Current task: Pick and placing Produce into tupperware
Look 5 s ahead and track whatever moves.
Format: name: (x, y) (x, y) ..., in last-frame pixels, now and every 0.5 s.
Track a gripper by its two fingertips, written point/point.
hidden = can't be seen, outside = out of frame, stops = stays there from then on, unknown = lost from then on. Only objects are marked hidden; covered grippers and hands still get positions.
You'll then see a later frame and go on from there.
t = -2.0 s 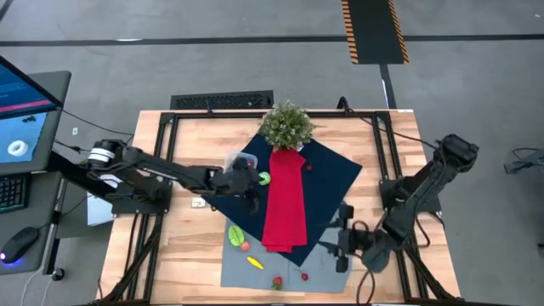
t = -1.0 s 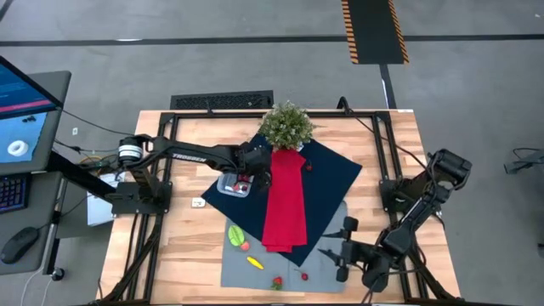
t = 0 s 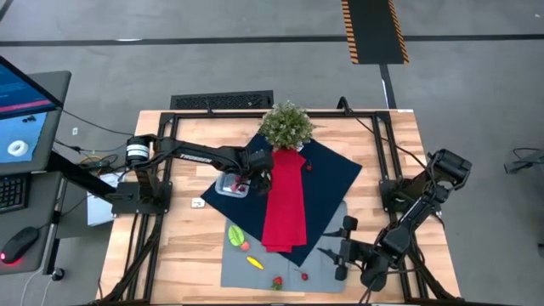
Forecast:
robot's left gripper: (259, 168)/(265, 181) (257, 171)/(264, 184) (258, 174)/(264, 185) (262, 175)/(267, 184) (261, 178)/(266, 186) (261, 174)/(265, 183) (250, 172)/(254, 181) (240, 165)/(244, 176) (224, 178)/(229, 187) (223, 173)/(228, 187) (246, 183)/(249, 198)

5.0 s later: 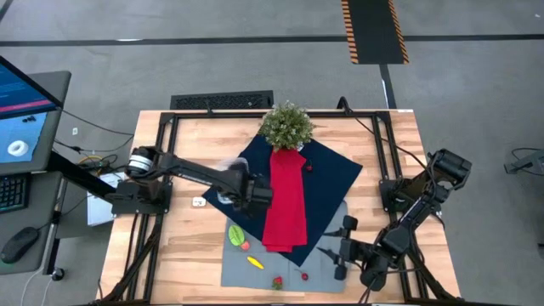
robot's left gripper: (246, 183)/(249, 198) (270, 193)/(271, 211) (237, 204)/(232, 223) (237, 206)/(231, 225) (245, 203)/(243, 219) (241, 203)/(243, 210) (230, 197)/(231, 209) (213, 210)/(211, 227) (219, 222)/(218, 239) (215, 222)/(214, 240) (217, 216)/(215, 233)
robot's right gripper: (317, 246)/(320, 233) (315, 238)/(318, 224) (325, 219)/(329, 205) (338, 214)/(336, 200) (332, 211)/(331, 198) stops

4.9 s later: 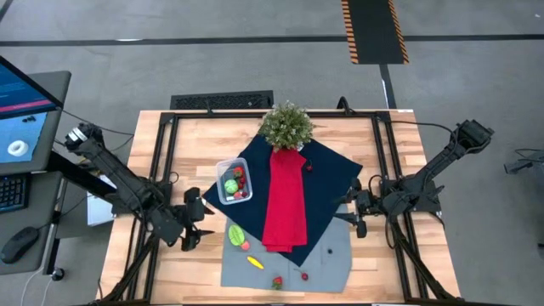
robot's left gripper: (215, 214)/(214, 231) (221, 225)/(214, 242) (231, 225)/(222, 239) (239, 228)/(229, 241) (243, 227)/(230, 243) (246, 227)/(231, 244) (245, 225)/(232, 241) (243, 228)/(234, 239) (242, 229)/(237, 237) stops

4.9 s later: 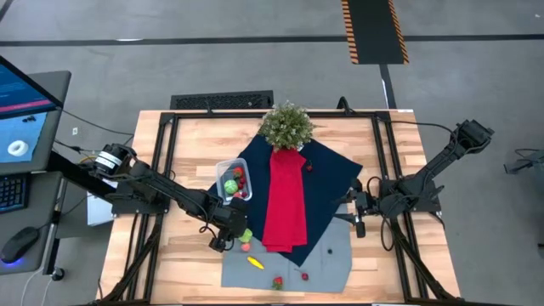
light green ridged toy vegetable: (243, 234) (247, 229) (243, 208) (237, 191) (235, 189) stops
robot's left gripper: (242, 229)/(238, 236) (245, 227)/(242, 233) (241, 206)/(241, 213) (230, 183)/(232, 193) (237, 189)/(239, 199) (242, 212)/(240, 228) (243, 229)/(235, 251) (246, 237)/(238, 258) (250, 237)/(242, 259) stops

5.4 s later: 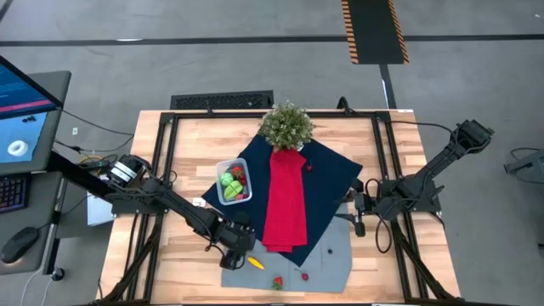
robot's left gripper: (250, 241)/(246, 253) (249, 243)/(248, 249) (249, 244)/(249, 247) (249, 235)/(249, 238) (237, 200)/(238, 203) (234, 171)/(235, 174) (233, 168)/(238, 177) (248, 180)/(250, 197) (249, 214)/(247, 232) (249, 235)/(243, 252) (258, 252)/(250, 268)

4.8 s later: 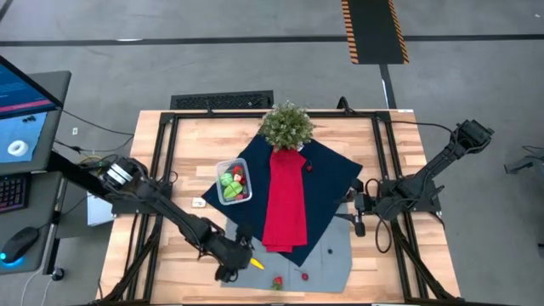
yellow toy banana: (255, 262) (255, 262) (255, 262) (257, 262) (253, 248) (245, 226) (238, 204) (230, 180) (230, 174) (231, 178) (231, 180)
robot's left gripper: (255, 249)/(247, 266) (259, 254)/(252, 270) (258, 256)/(253, 266) (258, 261)/(256, 265) (256, 261)/(255, 264) (257, 242)/(256, 243) (242, 206)/(243, 208) (229, 180)/(230, 182) (229, 174)/(230, 175) (234, 176)/(238, 183) (245, 203)/(244, 216)

